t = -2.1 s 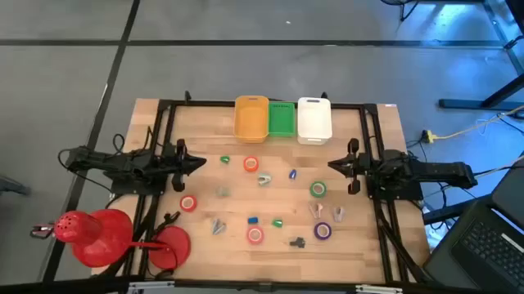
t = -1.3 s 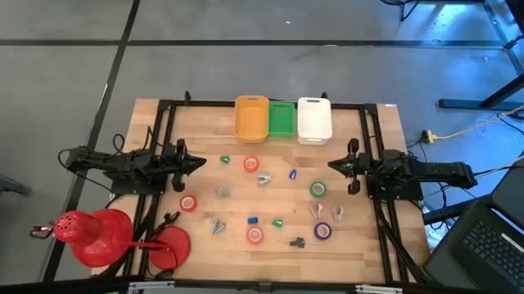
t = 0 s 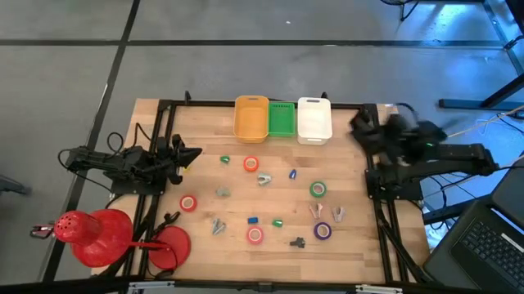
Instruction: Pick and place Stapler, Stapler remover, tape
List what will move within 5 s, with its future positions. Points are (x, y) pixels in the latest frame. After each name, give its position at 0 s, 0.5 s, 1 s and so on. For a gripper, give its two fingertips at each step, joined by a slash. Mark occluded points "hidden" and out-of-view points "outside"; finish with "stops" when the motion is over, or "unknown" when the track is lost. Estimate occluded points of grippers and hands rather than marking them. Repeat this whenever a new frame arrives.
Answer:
green tape roll: (318, 189) (318, 189) (318, 189) (318, 189) hidden hidden hidden hidden hidden hidden (306, 114)
robot's right gripper: (339, 138)/(338, 136) (324, 168)/(325, 167) (321, 180)/(325, 173) (319, 188)/(323, 182) (320, 186)/(321, 185) (309, 155)/(310, 153) (312, 105)/(313, 104) (311, 107)/(312, 106) (309, 112)/(310, 111) (304, 110)/(311, 102) (296, 129)/(300, 121)

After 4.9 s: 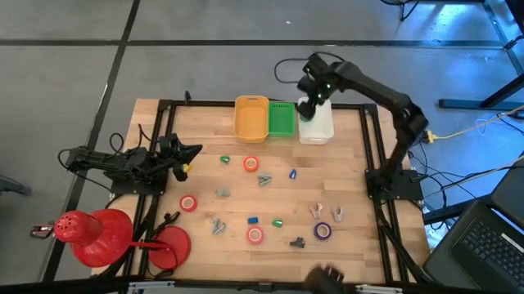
small blue stapler: (292, 174) (292, 174) (292, 174) hidden hidden hidden (278, 93) (283, 97) (279, 104) hidden hidden
robot's right gripper: (299, 117)/(305, 109) (294, 172)/(295, 160) (302, 178)/(295, 167) (298, 177)/(288, 170) (295, 171)/(294, 169) (273, 131)/(273, 128) (283, 89)/(285, 87) (285, 103)/(286, 101) (282, 110)/(283, 108) (280, 115)/(281, 114) (280, 121)/(281, 119)

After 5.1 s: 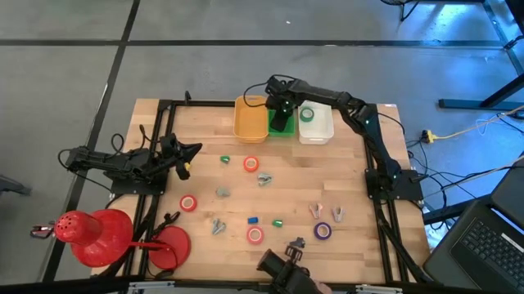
robot's left gripper: (203, 146)/(203, 146) (203, 146)/(203, 146) (204, 149)/(204, 149) (205, 153)/(205, 153) (202, 162)/(202, 163) (216, 174)/(215, 180) (226, 181)/(224, 187) (228, 188)/(226, 194) (230, 191)/(228, 196) stops
robot's right gripper: (280, 120)/(281, 119) (276, 118)/(283, 108) (272, 115)/(278, 104) (286, 111)/(293, 99) (299, 109)/(309, 95) (300, 117)/(311, 104) (324, 138)/(336, 127) (318, 142)/(329, 131) (317, 139)/(328, 128) (314, 137)/(325, 126) (312, 136)/(323, 125)

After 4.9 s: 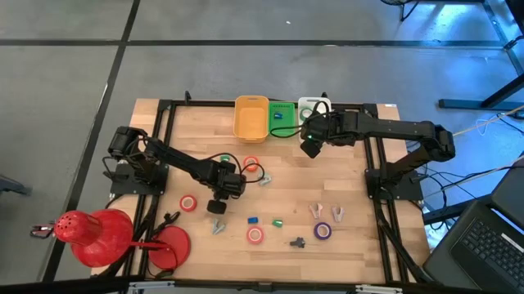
robot's left gripper: (227, 193)/(227, 195) (230, 184)/(230, 186) (254, 136)/(254, 137) (260, 105)/(261, 106) (257, 108)/(258, 110) (254, 112)/(254, 113) (253, 103)/(255, 112) (254, 98)/(256, 108) (237, 135)/(236, 145) (237, 180)/(233, 192) (210, 190)/(211, 198)
robot's right gripper: (313, 136)/(324, 125) (312, 136)/(323, 125) (311, 136)/(322, 125) (318, 132)/(330, 122) (321, 133)/(332, 122) (322, 131)/(334, 120) (322, 131)/(334, 120) (322, 131)/(334, 120) (322, 132)/(333, 121) (320, 137)/(332, 126) (322, 140)/(334, 130)

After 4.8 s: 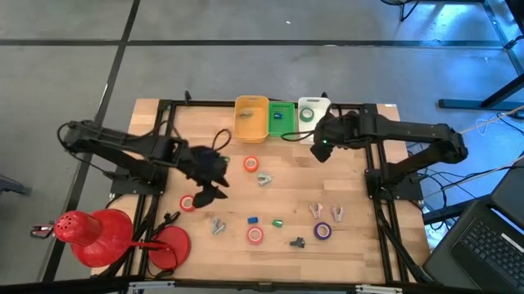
red tape roll: (188, 203) (188, 203) (188, 203) (190, 202) (193, 201) (199, 200) (226, 184) (251, 142) (265, 131) (270, 127) (273, 125)
robot's left gripper: (226, 188)/(225, 198) (188, 192)/(190, 200) (183, 187)/(183, 197) (186, 191)/(187, 200) (187, 192)/(188, 202) (193, 199)/(193, 200) (229, 178)/(229, 179) (258, 135)/(258, 136) (272, 126)/(272, 127) (278, 120)/(278, 121) (279, 121)/(279, 122)
robot's right gripper: (321, 141)/(333, 130) (321, 140)/(333, 130) (321, 138)/(334, 127) (320, 136)/(333, 125) (321, 136)/(333, 125) (321, 136)/(333, 125) (310, 136)/(322, 125) (284, 148)/(289, 134) (274, 146)/(277, 132) (273, 144)/(277, 130) (267, 140)/(270, 130)

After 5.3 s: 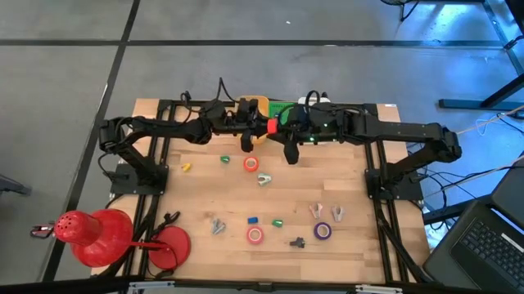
red tape roll: (273, 126) hidden hidden (322, 107) hidden (318, 123) stops
robot's left gripper: (279, 122)/(279, 124) (279, 117)/(279, 125) (279, 114)/(279, 125) (278, 113)/(279, 123) (278, 113)/(279, 123) (279, 114)/(279, 124) (279, 117)/(279, 128) (279, 132)/(277, 143) (246, 154)/(247, 165) (227, 151)/(224, 163) (226, 157)/(223, 168)
robot's right gripper: (268, 134)/(268, 132) (282, 125)/(283, 123) (317, 116)/(318, 114) (313, 121)/(314, 120) (313, 132)/(314, 130) (314, 129)/(317, 125) (307, 119)/(315, 109) (311, 138)/(316, 127) (315, 162)/(323, 151) (306, 162)/(313, 151) (306, 162)/(313, 151)

